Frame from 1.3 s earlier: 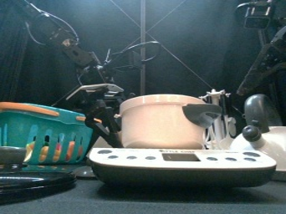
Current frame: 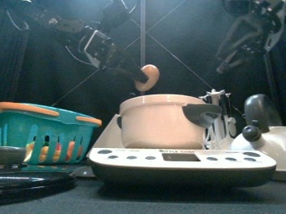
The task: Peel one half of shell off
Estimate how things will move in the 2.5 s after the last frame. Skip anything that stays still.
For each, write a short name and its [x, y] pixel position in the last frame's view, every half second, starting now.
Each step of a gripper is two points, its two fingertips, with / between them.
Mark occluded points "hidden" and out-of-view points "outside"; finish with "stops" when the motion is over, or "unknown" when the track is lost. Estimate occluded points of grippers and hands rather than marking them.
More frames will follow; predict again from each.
tan toy egg: [147, 78] [161, 80] [176, 82] stops
left gripper: [147, 80]/[143, 82] [164, 79]/[156, 85] [179, 84]/[171, 88] stops
right gripper: [217, 57]/[219, 71] [192, 46]/[195, 66] [180, 55]/[189, 75] [176, 63]/[186, 84] [175, 69]/[184, 87] [175, 71]/[184, 87]

